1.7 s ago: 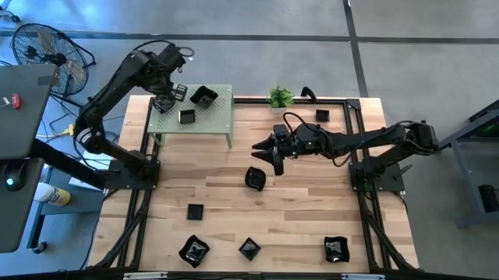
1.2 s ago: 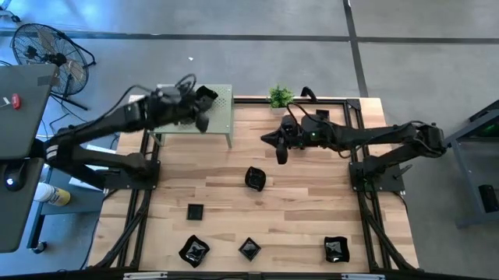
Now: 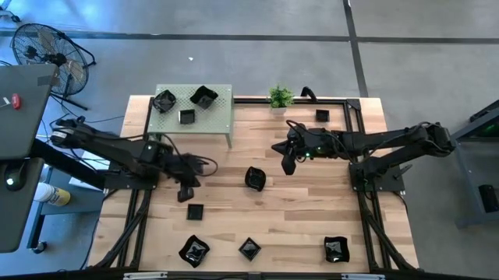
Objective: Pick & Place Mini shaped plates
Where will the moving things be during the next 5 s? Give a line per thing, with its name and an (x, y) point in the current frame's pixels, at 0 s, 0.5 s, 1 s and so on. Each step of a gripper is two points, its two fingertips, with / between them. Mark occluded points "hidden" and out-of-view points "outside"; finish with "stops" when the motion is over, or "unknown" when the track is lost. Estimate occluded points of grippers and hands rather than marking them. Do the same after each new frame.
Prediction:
small black square dish: (195, 212) (195, 212) (195, 212) (195, 212) (195, 213) (198, 210) (206, 192) (198, 140) (184, 121) (185, 115) (186, 115)
robot's left gripper: (200, 186)/(200, 186) (191, 191)/(191, 192) (194, 199)/(193, 203) (197, 202)/(196, 207) (197, 207)/(197, 207) (196, 207)/(196, 207) (203, 188)/(203, 188) (194, 137)/(194, 137) (174, 119)/(174, 119) (177, 114)/(177, 114) (179, 113)/(179, 113)

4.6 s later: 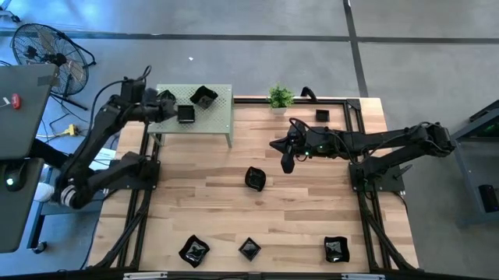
robot's left gripper: (178, 113)/(178, 113) (179, 114)/(180, 113) (178, 112)/(180, 111) (166, 106)/(166, 106) (169, 103)/(169, 103) (188, 106)/(188, 106) (217, 126)/(217, 126) (221, 130)/(221, 130) stops
robot's right gripper: (270, 144)/(270, 144) (270, 144)/(270, 144) (270, 144)/(270, 144) (275, 146)/(275, 146) (283, 156)/(283, 156) (283, 160)/(283, 160) (290, 174)/(290, 174) (319, 213)/(319, 212) (338, 239)/(337, 232) (335, 243)/(334, 239) (332, 240)/(332, 239)

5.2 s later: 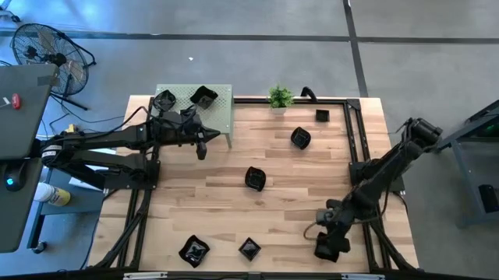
black wavy-edged square plate: (327, 247) (277, 215) (238, 202) (231, 195) (231, 192) (231, 192) (231, 192) (231, 192) (231, 193) (229, 175) (214, 112)
robot's left gripper: (220, 133)/(220, 133) (220, 133)/(220, 133) (220, 134)/(220, 134) (219, 135)/(219, 135) (216, 142)/(216, 142) (216, 169)/(217, 170) (223, 180)/(225, 184) (226, 182)/(228, 186) (226, 185)/(227, 185) (225, 173)/(225, 173) (201, 103)/(201, 103)
robot's right gripper: (328, 237)/(328, 237) (281, 202)/(281, 202) (243, 195)/(243, 195) (238, 187)/(239, 187) (241, 172)/(241, 171) (271, 163)/(271, 163) (284, 155)/(284, 155) stops

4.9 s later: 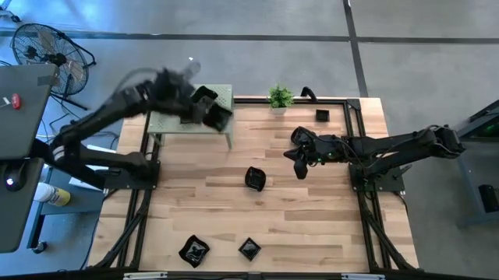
black wavy-edged square plate: (218, 117) (199, 88) (202, 93) stops
robot's left gripper: (208, 116)/(208, 116) (189, 86)/(189, 86) (193, 90)/(193, 90) (190, 92)/(193, 93) (194, 85)/(196, 86) (238, 89)/(238, 89) (257, 132)/(257, 132) (251, 135)/(251, 135) stops
robot's right gripper: (284, 155)/(284, 154) (284, 154)/(284, 154) (284, 154)/(284, 154) (284, 154)/(284, 154) (284, 156)/(284, 156) (289, 138)/(290, 137) (306, 136)/(311, 135) (310, 139)/(315, 140) (308, 140)/(312, 141) (309, 134)/(315, 135) (310, 134)/(317, 135)

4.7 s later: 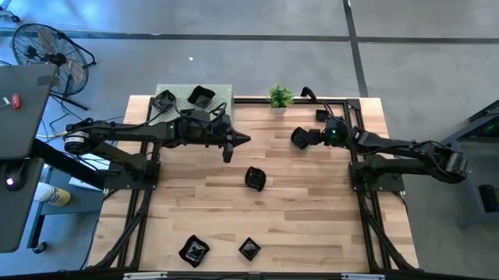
black rounded mini bowl: (301, 138) (301, 138) (301, 138) (301, 138) (299, 141) (283, 152) (266, 163) (251, 170) (244, 170) stops
robot's left gripper: (251, 139)/(251, 139) (251, 139)/(251, 139) (251, 139)/(251, 139) (250, 139)/(250, 139) (250, 139)/(250, 139) (248, 141)/(249, 141) (234, 150)/(234, 150) (235, 160)/(235, 162) (238, 158)/(239, 162) stops
robot's right gripper: (308, 134)/(315, 135) (308, 138)/(316, 138) (307, 140)/(313, 140) (305, 141)/(309, 141) (304, 142)/(305, 142) (297, 138)/(297, 138) (277, 153)/(277, 153) (257, 162)/(257, 162) (250, 161)/(250, 160) stops

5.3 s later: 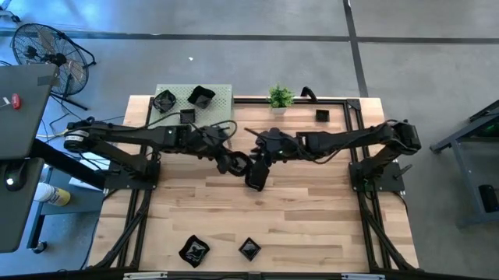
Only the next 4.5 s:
black rounded mini bowl: (239, 164) (211, 112) (191, 104) (172, 96) (165, 95) (166, 98) stops
robot's left gripper: (235, 154)/(235, 154) (203, 109)/(203, 109) (156, 98)/(156, 98) (153, 97)/(153, 97) (153, 98)/(154, 97) (152, 99)/(155, 96) (155, 101)/(156, 101) (164, 106)/(164, 106) (202, 120)/(202, 120) (224, 165)/(224, 165)
robot's right gripper: (249, 156)/(251, 152) (259, 141)/(262, 135) (259, 140)/(262, 136) (258, 139)/(260, 135) (258, 139)/(260, 135) (258, 138)/(260, 134) (258, 140)/(260, 136) (261, 149)/(261, 148) (260, 152)/(260, 152) (280, 152)/(280, 151)

